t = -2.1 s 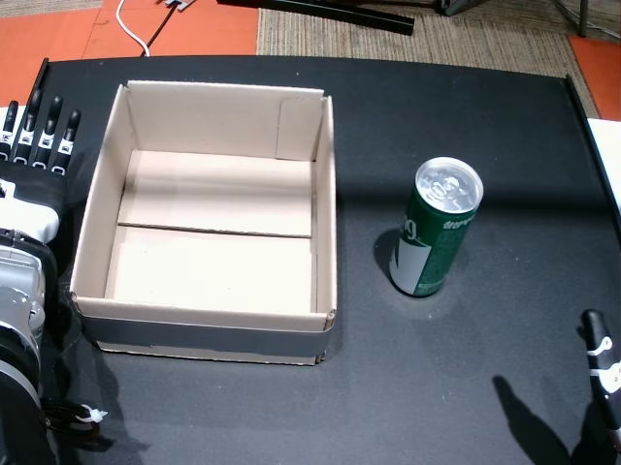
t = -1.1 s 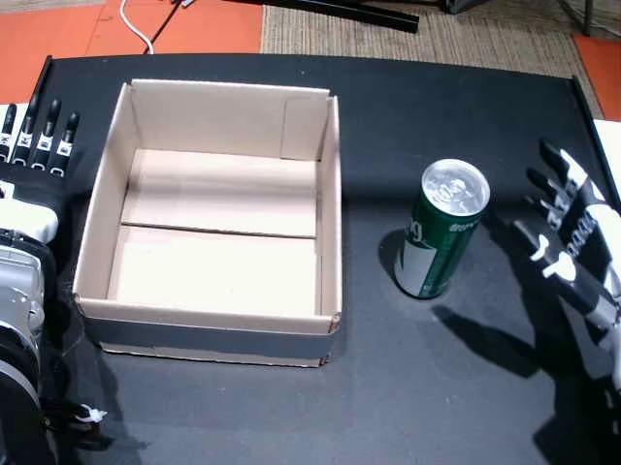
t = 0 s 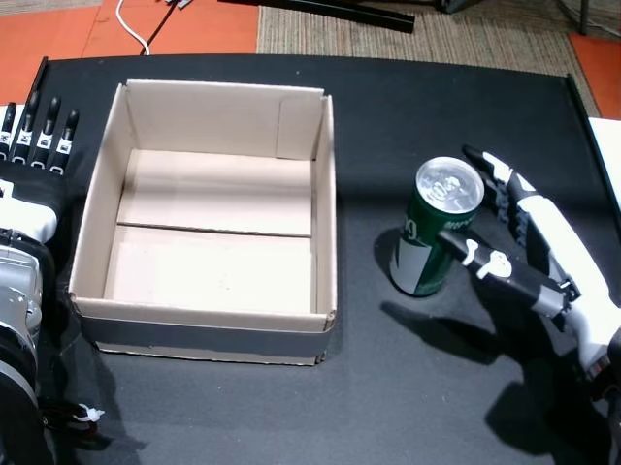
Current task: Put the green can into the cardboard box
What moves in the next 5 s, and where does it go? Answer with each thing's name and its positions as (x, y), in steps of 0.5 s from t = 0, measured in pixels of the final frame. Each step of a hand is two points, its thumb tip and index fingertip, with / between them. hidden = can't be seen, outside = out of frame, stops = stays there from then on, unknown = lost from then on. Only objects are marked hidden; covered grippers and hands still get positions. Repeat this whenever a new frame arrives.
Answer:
green can: (435, 229) (435, 229) (435, 229) (435, 229) (428, 213) (423, 212) (432, 201) hidden hidden hidden hidden
left robot hand: (0, 142)/(13, 104) (0, 142)/(13, 104) (0, 143)/(11, 106) (0, 143)/(11, 106) (0, 143)/(11, 106) (0, 143)/(11, 106) (0, 144)/(10, 109) (0, 143)/(11, 108) (0, 139)/(14, 102) (2, 137)/(21, 99) (5, 135)/(27, 97)
right robot hand: (442, 235)/(466, 149) (425, 206)/(447, 137) (398, 205)/(426, 135) (387, 225)/(414, 150) (382, 222)/(389, 149) (376, 220)/(387, 161) (383, 207)/(398, 150) (456, 3)/(471, 0) outside outside outside

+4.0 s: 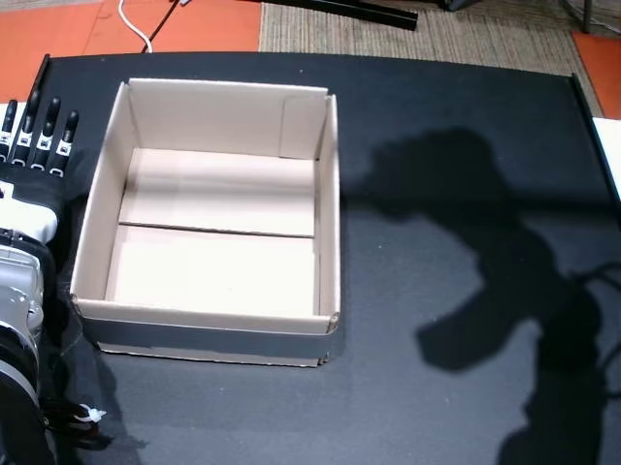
green can: hidden hidden hidden hidden hidden (263, 67) (242, 136) (262, 201) (269, 227) (240, 261) (217, 301)
open cardboard box: (211, 222) (214, 222) (217, 223) (219, 223) (219, 223) (221, 223) (229, 224) (233, 224) (245, 227) stops
left robot hand: (0, 139)/(14, 102) (2, 137)/(21, 99) (5, 135)/(27, 97) (7, 131)/(34, 94) (10, 126)/(38, 91) (12, 126)/(41, 92) (15, 128)/(48, 93) stops
right robot hand: outside outside outside outside outside (235, 118)/(192, 40) (225, 186)/(171, 108) (225, 254)/(193, 176) (231, 274)/(204, 194) (209, 285)/(188, 214) (220, 281)/(191, 210)

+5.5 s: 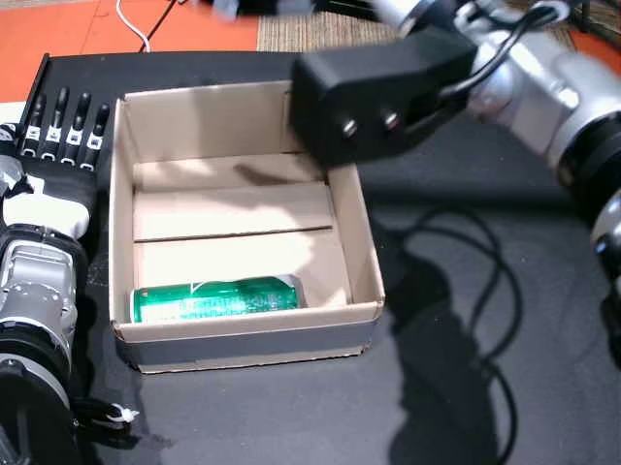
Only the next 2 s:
left robot hand: (11, 129)/(41, 95) (11, 132)/(34, 103) (3, 126)/(24, 98) (1, 126)/(21, 96) (0, 131)/(11, 96)

